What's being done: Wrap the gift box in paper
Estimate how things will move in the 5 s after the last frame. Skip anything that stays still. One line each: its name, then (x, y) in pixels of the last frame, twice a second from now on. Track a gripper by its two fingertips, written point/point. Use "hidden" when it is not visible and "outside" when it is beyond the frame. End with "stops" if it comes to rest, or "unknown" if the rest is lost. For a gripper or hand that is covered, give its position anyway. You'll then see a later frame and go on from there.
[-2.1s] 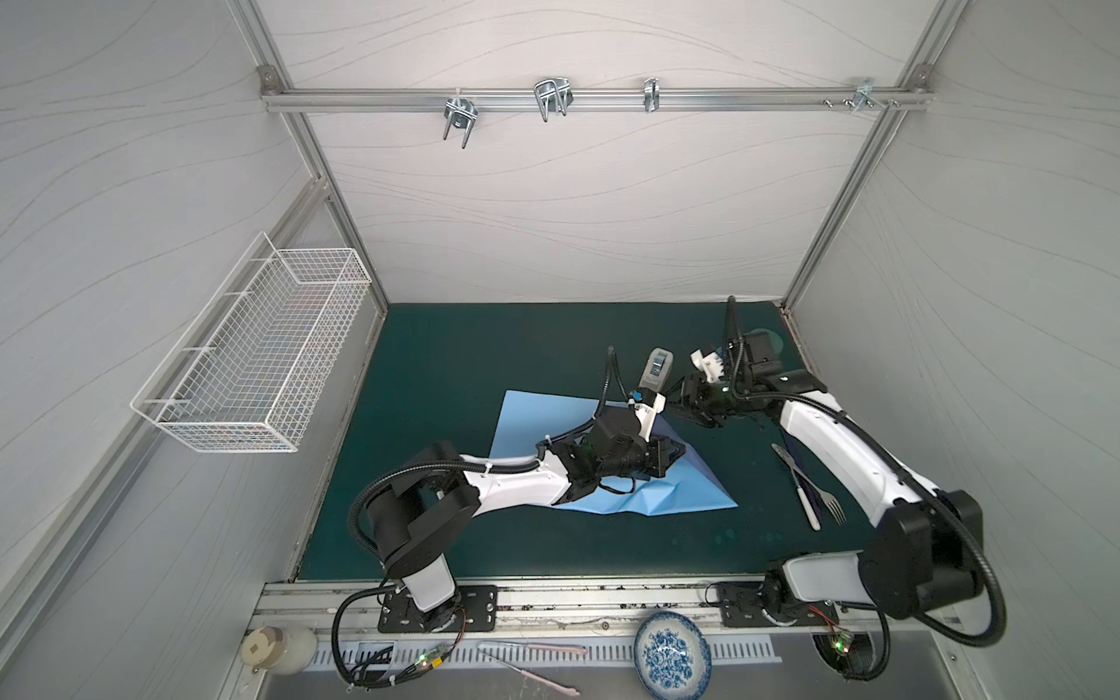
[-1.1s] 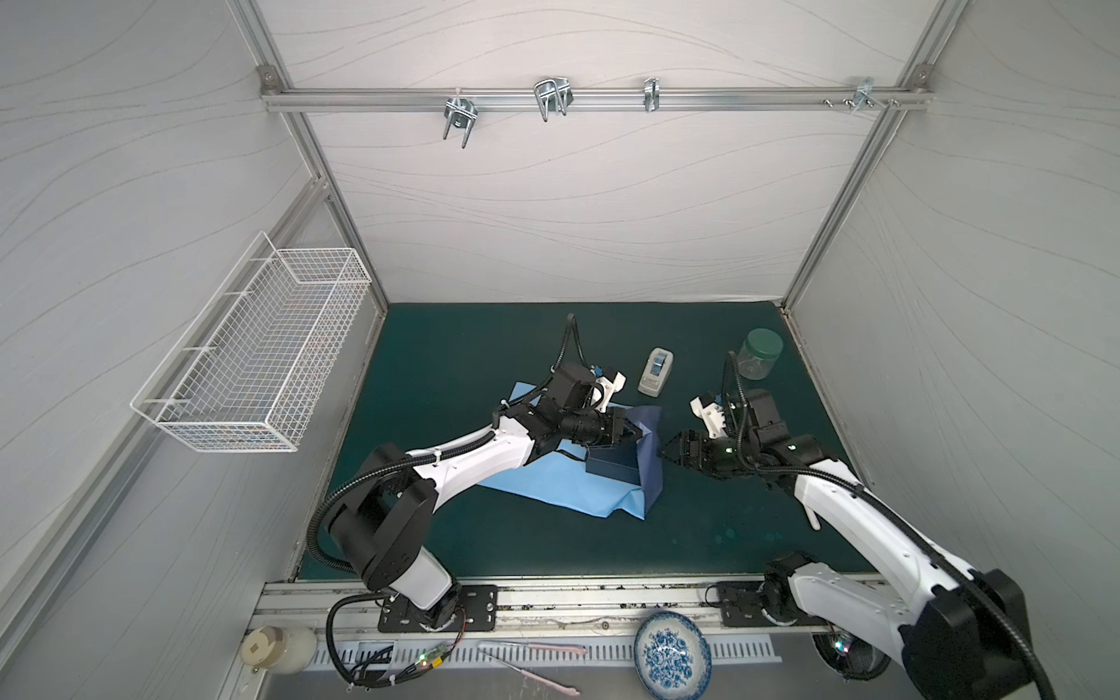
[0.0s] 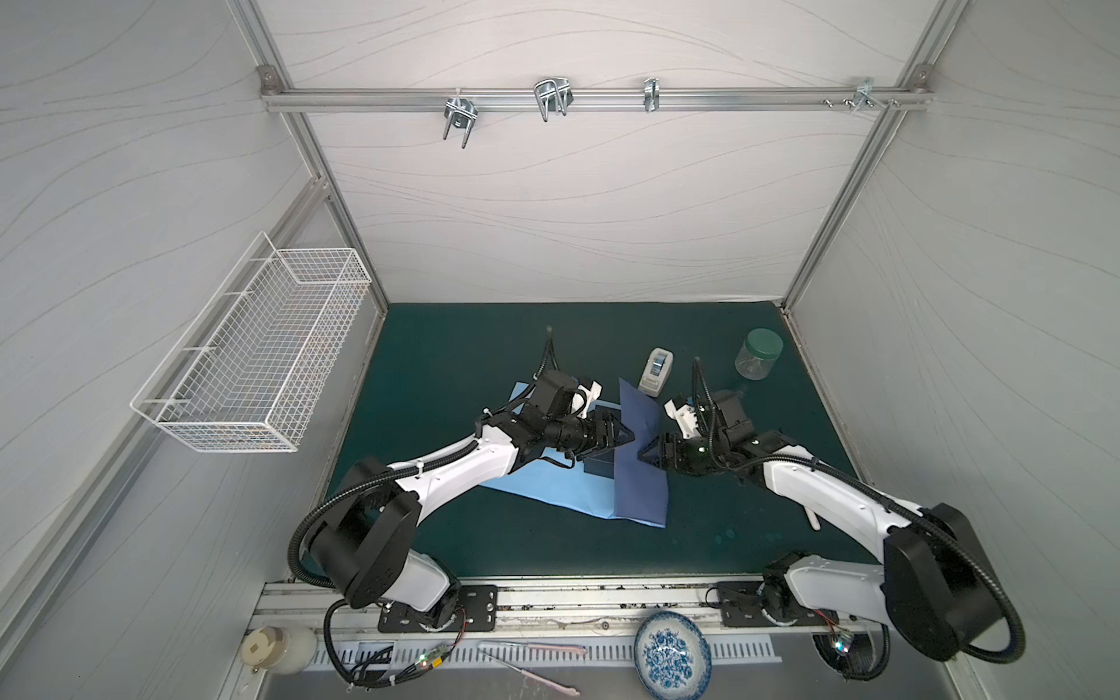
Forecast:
robot's left gripper: (614, 444)/(634, 437) (623, 452)/(628, 450) (610, 430)/(610, 430) (615, 430)/(615, 430) (630, 439)/(631, 439) (627, 419)/(627, 419) stops
robot's right gripper: (637, 456)/(657, 460) (635, 454)/(654, 458) (644, 448)/(672, 450) (645, 462)/(675, 464) (663, 479)/(692, 476) (660, 491)/(690, 489) (641, 514)/(672, 497) (615, 508)/(654, 488) (611, 481)/(654, 475) (638, 484)/(682, 479) (655, 488)/(692, 481)

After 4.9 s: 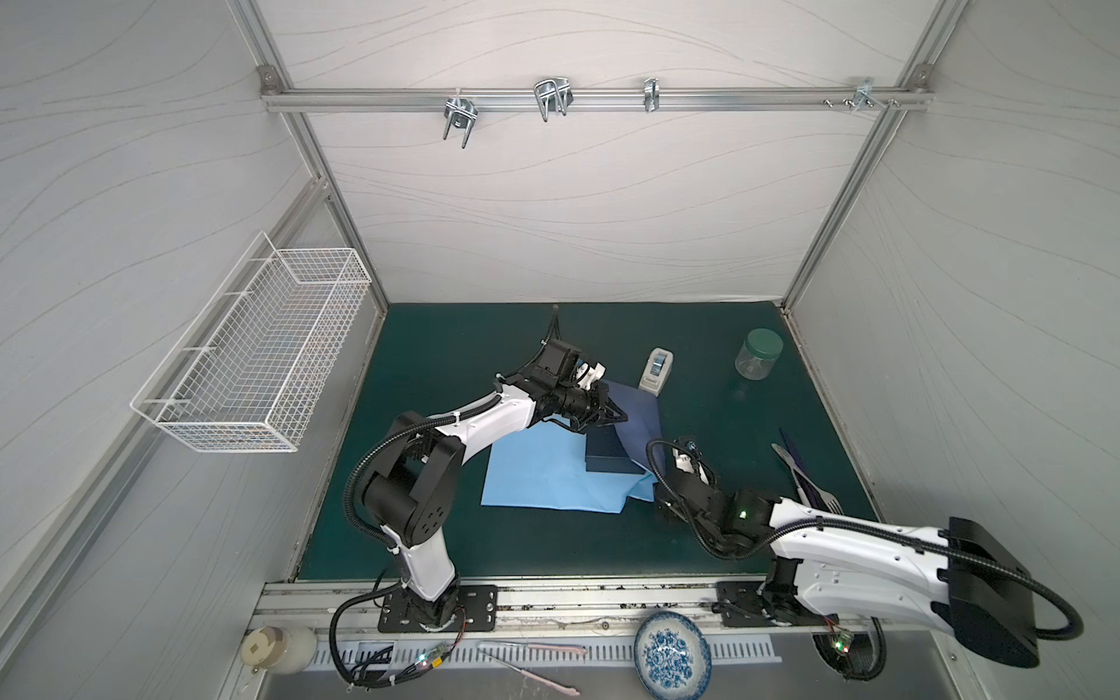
robot's left gripper: (626, 418)/(626, 418) (626, 419)/(626, 419) (626, 419)/(626, 419) (624, 418)/(624, 418) (622, 416)/(622, 415) (622, 416)/(622, 415) (615, 415)/(616, 415) (608, 416)/(608, 416) (598, 430)/(598, 430) (594, 430)/(594, 430) (584, 433)/(598, 427)
robot's right gripper: (654, 486)/(692, 481) (641, 497)/(678, 487) (637, 484)/(675, 480) (659, 483)/(693, 481) (650, 488)/(680, 485) (651, 486)/(679, 485) (652, 485)/(684, 482) (654, 470)/(686, 465) (639, 425)/(668, 432) (626, 422)/(655, 429) (624, 427)/(652, 432)

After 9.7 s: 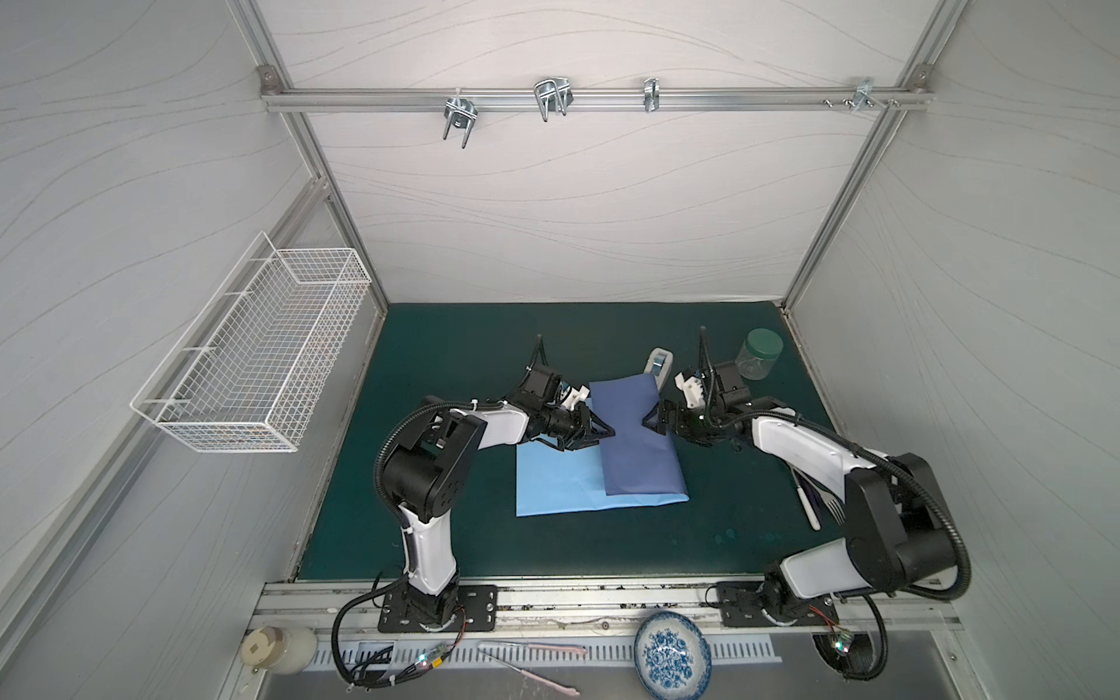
blue wrapping paper: (599, 448) (600, 448) (588, 450) (569, 453) (576, 455) (586, 455) (587, 453) (592, 452) stops
robot's left gripper: (608, 439)/(613, 435) (607, 437)/(611, 434) (596, 437)/(600, 434) (576, 444)/(580, 441) (586, 447)/(590, 443) (595, 444)/(599, 440) (589, 434)/(598, 424) (597, 432)/(606, 423) (594, 438)/(606, 424) (585, 440)/(596, 428) (601, 432)/(608, 426)
robot's right gripper: (643, 422)/(674, 430) (634, 432)/(663, 441) (622, 435)/(649, 445) (601, 451)/(630, 457) (629, 434)/(658, 442) (627, 440)/(656, 447) (627, 441)/(656, 447) (629, 437)/(659, 443) (643, 425)/(674, 432) (654, 417)/(680, 433) (650, 410)/(673, 429)

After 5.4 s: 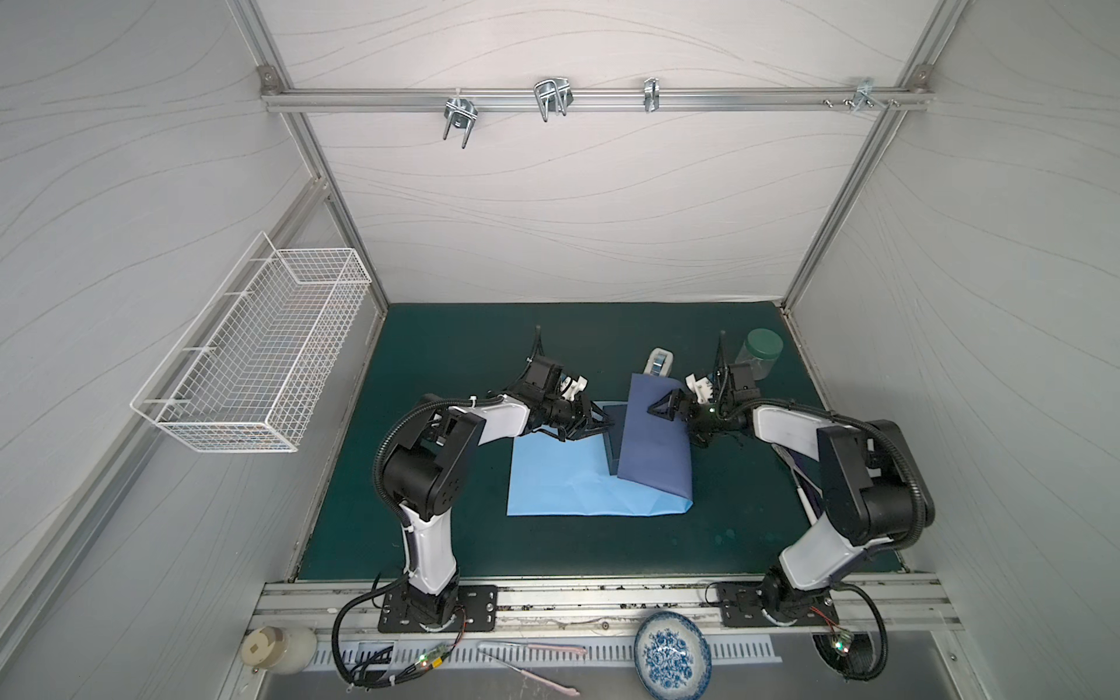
robot's left gripper: (609, 428)/(614, 423) (600, 434)/(613, 426) (605, 428)/(614, 424) (608, 426)/(616, 424) (601, 434)/(619, 423) (606, 437)/(630, 426) (609, 444)/(628, 437) (605, 451)/(625, 442) (604, 454)/(626, 441) (611, 447)/(623, 441) (612, 447)/(623, 441)
robot's right gripper: (649, 410)/(671, 429) (650, 411)/(673, 430) (651, 413)/(674, 431) (650, 406)/(674, 423) (650, 413)/(674, 429) (646, 416)/(672, 431) (650, 418)/(679, 431) (645, 428)/(675, 438) stops

